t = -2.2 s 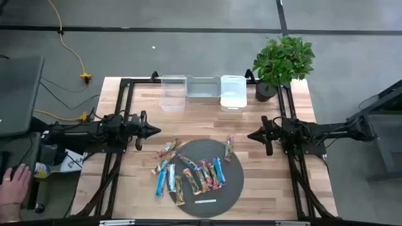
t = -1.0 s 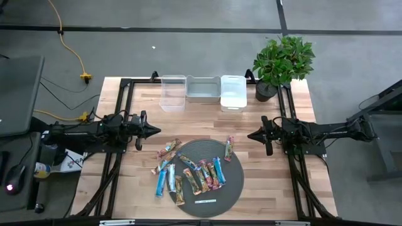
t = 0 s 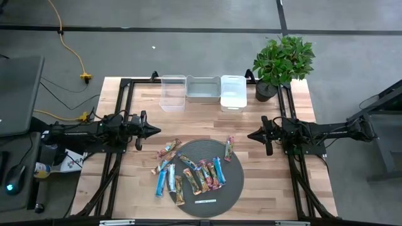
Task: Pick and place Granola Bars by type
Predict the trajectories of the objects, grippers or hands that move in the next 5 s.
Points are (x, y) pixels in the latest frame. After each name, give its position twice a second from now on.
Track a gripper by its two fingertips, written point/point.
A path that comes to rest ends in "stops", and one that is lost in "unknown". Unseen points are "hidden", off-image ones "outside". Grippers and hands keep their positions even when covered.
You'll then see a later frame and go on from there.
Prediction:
robot's right gripper: (247, 137)/(247, 137) (247, 135)/(247, 135) (248, 128)/(248, 128) (242, 125)/(242, 125) (227, 135)/(227, 135) (234, 138)/(234, 138) (230, 145)/(235, 146) (228, 143)/(235, 144) (226, 145)/(235, 144) stops

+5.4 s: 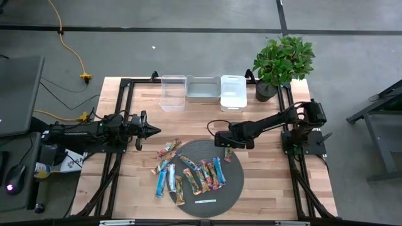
pink granola bar: (229, 148) (230, 149) (228, 149) (219, 147) (201, 136) (184, 115) (186, 73) (170, 76) (167, 86) (173, 86) (177, 87)
robot's right gripper: (225, 144)/(233, 144) (225, 147)/(232, 147) (226, 146)/(230, 146) (218, 142)/(220, 142) (195, 136)/(197, 135) (177, 115)/(179, 113) (184, 65)/(186, 63) (166, 71)/(168, 70) (161, 84)/(163, 83) (172, 79)/(174, 79) (174, 84)/(176, 83)

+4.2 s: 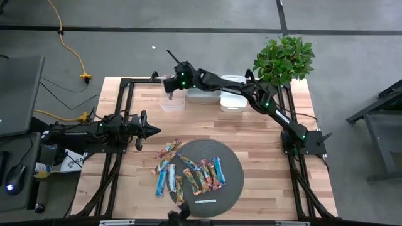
pink granola bar: (170, 88) (176, 85) (178, 89) (179, 92) stops
robot's right gripper: (167, 83)/(169, 82) (173, 80)/(175, 80) (175, 86)/(177, 86) (175, 88)/(179, 88) (173, 87)/(178, 85) (167, 88)/(169, 83) (167, 128)/(165, 120) (169, 142)/(167, 134) (176, 153)/(173, 145) (178, 148)/(175, 141) (174, 146)/(171, 139)

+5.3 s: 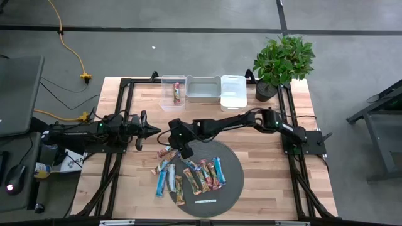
pink granola bar: (169, 148) (169, 148) (168, 148) (168, 148) (167, 147) (167, 148) (163, 150) (154, 149) (153, 108) (158, 88) (165, 88)
robot's right gripper: (171, 147)/(168, 140) (176, 147)/(173, 140) (176, 148)/(173, 142) (176, 148)/(173, 142) (175, 147)/(173, 144) (173, 146)/(173, 144) (175, 153)/(174, 152) (165, 153)/(164, 151) (153, 114)/(154, 113) (166, 85)/(167, 85) (169, 93)/(170, 93)

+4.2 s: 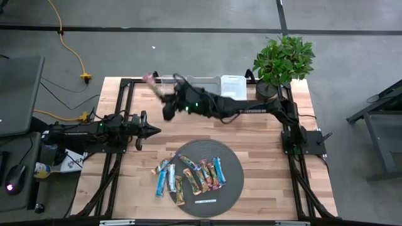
pink granola bar: (154, 87) (161, 88) (168, 88) (175, 89) (174, 92) (173, 96) (172, 100) stops
robot's right gripper: (160, 96)/(161, 95) (167, 87)/(168, 87) (171, 93)/(172, 93) (173, 93)/(174, 93) (172, 94)/(174, 95) (171, 94)/(174, 95) (164, 97)/(167, 97) (170, 96)/(173, 93) (189, 110)/(192, 107) (202, 135)/(206, 132) (201, 154)/(206, 152)

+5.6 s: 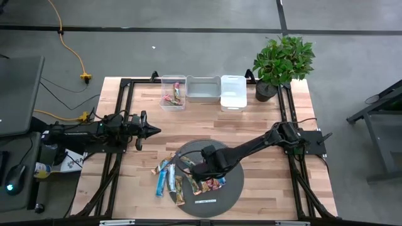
pink granola bar: (214, 176) (214, 176) (214, 176) (211, 179) (209, 180) (209, 173) (208, 167) (208, 160) (202, 146) (193, 130) (183, 111)
robot's right gripper: (207, 168)/(212, 166) (212, 168)/(217, 167) (211, 167)/(216, 166) (206, 179)/(211, 178) (207, 178)/(211, 177) (212, 175)/(213, 174) (208, 168)/(209, 168) (200, 158)/(201, 158) (198, 145)/(199, 145) (187, 130)/(188, 130) (179, 108)/(180, 107)

